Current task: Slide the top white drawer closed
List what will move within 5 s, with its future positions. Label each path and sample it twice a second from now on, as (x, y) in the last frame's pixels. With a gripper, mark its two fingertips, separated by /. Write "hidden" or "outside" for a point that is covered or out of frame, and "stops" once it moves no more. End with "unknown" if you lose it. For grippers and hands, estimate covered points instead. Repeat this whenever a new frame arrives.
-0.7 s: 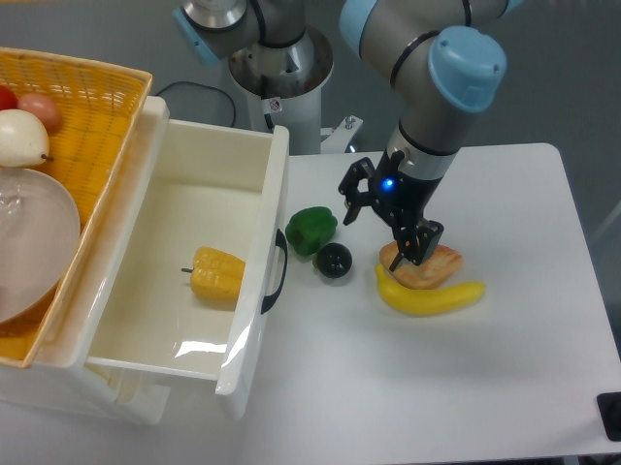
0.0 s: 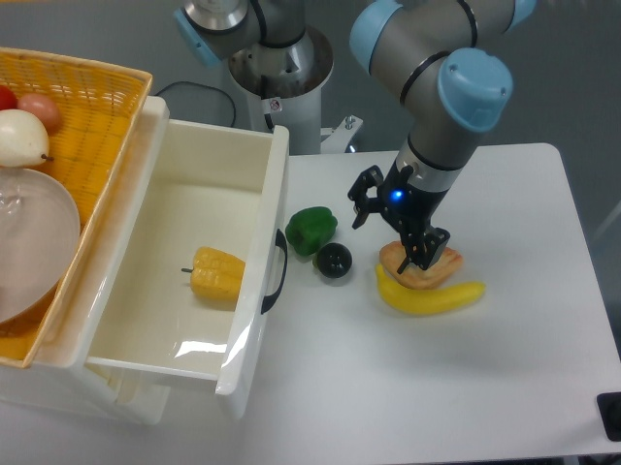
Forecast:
white drawer with black handle: (194, 260) (194, 260) (194, 260) (194, 260) (194, 260) (194, 260) (194, 260) (194, 260) (187, 259) (176, 258) (162, 254)
yellow bell pepper: (218, 275) (218, 275) (218, 275) (218, 275) (218, 275) (218, 275) (218, 275) (218, 275) (211, 275) (200, 275) (186, 270)
gripper: (402, 269)/(360, 227) (407, 268)/(365, 230) (417, 272)/(365, 246) (395, 291)/(342, 275) (379, 302)/(328, 284) (370, 302)/(319, 283) (354, 305)/(304, 285) (341, 308)/(291, 286) (333, 305)/(283, 282) (317, 301)/(268, 277) (307, 297)/(257, 271)

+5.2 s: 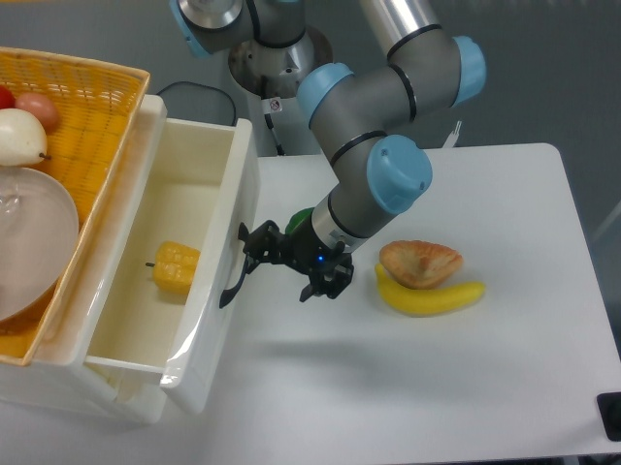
white drawer with black handle: (156, 253) (136, 251) (121, 249) (111, 248) (100, 246) (92, 245) stops
yellow bell pepper: (180, 268) (159, 266) (145, 264) hidden hidden hidden hidden hidden hidden hidden hidden
gripper: (301, 295)/(252, 269) (280, 293)/(230, 266) (266, 293)/(215, 264) (250, 292)/(199, 263) (237, 290)/(185, 261) (232, 290)/(181, 260) (232, 290)/(181, 260) (229, 289)/(178, 261) (227, 289)/(175, 260) (279, 305)/(226, 272) (338, 308)/(290, 269)

